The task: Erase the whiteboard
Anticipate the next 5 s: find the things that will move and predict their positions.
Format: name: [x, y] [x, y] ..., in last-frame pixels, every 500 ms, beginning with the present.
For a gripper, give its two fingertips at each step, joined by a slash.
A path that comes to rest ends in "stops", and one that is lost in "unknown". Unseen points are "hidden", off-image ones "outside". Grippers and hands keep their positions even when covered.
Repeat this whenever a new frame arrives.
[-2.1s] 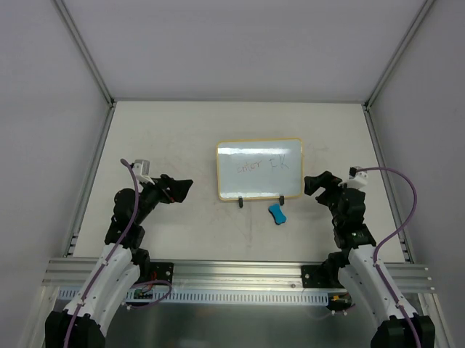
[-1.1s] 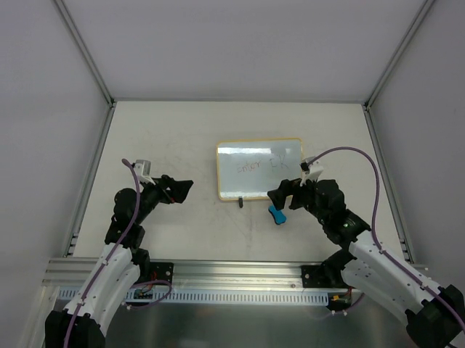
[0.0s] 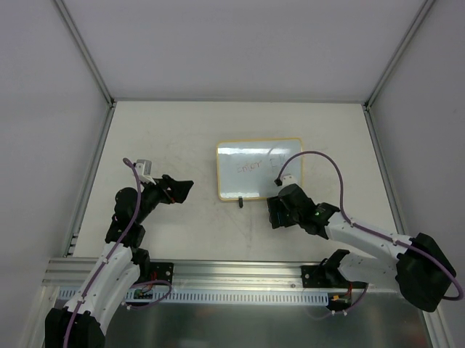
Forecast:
blue eraser: [277, 214] hidden [276, 213] [275, 213] [273, 214] [270, 205] [261, 189] [253, 171] [248, 154] [245, 149] [249, 148]
left gripper: [193, 182]/[177, 181] [193, 182]/[177, 181] [193, 182]/[177, 181] [193, 182]/[177, 181] [194, 182]/[177, 181] [194, 182]/[177, 181] [194, 183]/[178, 181] [194, 183]/[178, 181] [194, 182]/[178, 181] [198, 181]/[182, 177] [211, 181]/[199, 175]
right gripper: [272, 228]/[286, 226] [272, 227]/[285, 225] [274, 225]/[283, 224] [273, 225]/[282, 224] [273, 227]/[282, 226] [271, 218]/[280, 218] [264, 205]/[272, 205] [256, 187]/[265, 187] [250, 170]/[259, 170] [246, 163]/[255, 163] [251, 164]/[259, 164]

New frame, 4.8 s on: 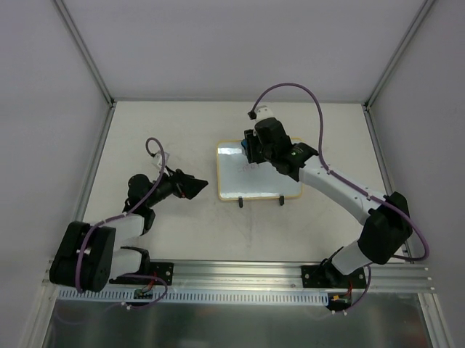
blue eraser: [247, 148] [252, 149] [252, 149] [252, 149] [251, 151] [250, 152] [246, 155] [242, 160] [241, 163] hidden hidden
left gripper: [209, 183]/[195, 177] [216, 177]/[206, 171] [219, 175]/[211, 171] [224, 174]/[219, 171] [226, 172]/[222, 170] [227, 171]/[224, 170] stops
right gripper: [249, 163]/[258, 163] [254, 166]/[262, 166] [254, 166]/[263, 166] [254, 166]/[263, 166] [254, 167]/[263, 167] [253, 168]/[262, 168] [249, 169]/[257, 169] [244, 175]/[253, 175] [242, 178]/[251, 177] [239, 182]/[247, 181] [240, 191]/[248, 189]

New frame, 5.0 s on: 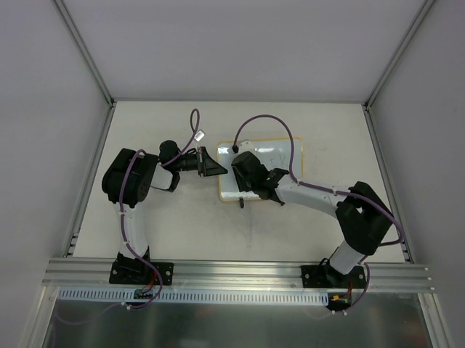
right gripper: [240, 191]/[248, 190] [240, 192]/[248, 191] [240, 176]/[249, 176] [242, 177]/[251, 177] [247, 184]/[256, 183] [252, 184]/[261, 183] [257, 169]/[266, 169] [253, 176]/[261, 175] [252, 182]/[261, 182] [256, 184]/[265, 184] [265, 183]/[273, 183]

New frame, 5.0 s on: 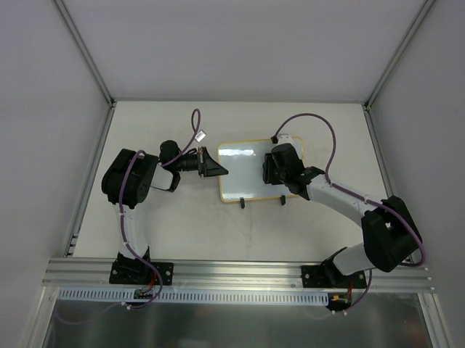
blue eraser: [269, 170] [284, 170] [294, 169] [291, 168] [278, 165] [271, 163] [279, 159] [286, 156] [281, 158] [266, 165] [263, 169]
right gripper: [264, 183]/[273, 183] [279, 181]/[288, 183] [287, 180]/[296, 182] [285, 179]/[294, 181] [273, 177]/[282, 179] [265, 175]/[274, 176] [274, 169]/[283, 170] [281, 164]/[290, 167] [275, 168]/[284, 170] [261, 177]/[270, 179] [259, 182]/[268, 183]

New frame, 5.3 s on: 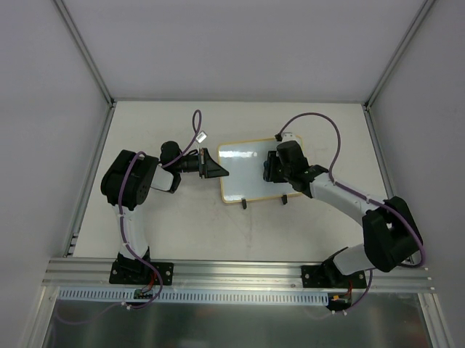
blue eraser: [270, 169] [291, 169] [296, 173] [287, 177] [278, 179] [273, 176] [277, 190] [281, 217] [278, 223] stops
left gripper: [230, 174]/[228, 173] [230, 174]/[228, 173] [230, 174]/[228, 173] [230, 174]/[228, 173] [230, 174]/[228, 173] [230, 174]/[228, 173] [230, 174]/[228, 173] [230, 174]/[228, 173] [230, 174]/[228, 173] [230, 174]/[226, 171] [221, 174]/[214, 170]
right gripper: [265, 181]/[274, 182] [285, 179]/[294, 181] [289, 182]/[298, 184] [281, 188]/[290, 190] [273, 191]/[282, 192] [270, 189]/[278, 191] [274, 203]/[282, 204] [278, 227]/[287, 227] [273, 231]/[285, 231] [272, 230]/[286, 229] [275, 219]/[289, 219]

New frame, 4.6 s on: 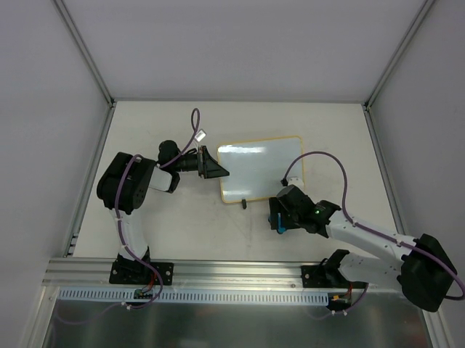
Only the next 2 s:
left gripper: [230, 174]/[226, 171] [219, 174]/[211, 170] [202, 159]/[187, 152] [192, 172]/[174, 168] [189, 179]/[172, 178]
right gripper: [272, 229]/[286, 228] [275, 217]/[290, 216] [282, 206]/[296, 206] [281, 207]/[294, 206] [282, 211]/[295, 211]

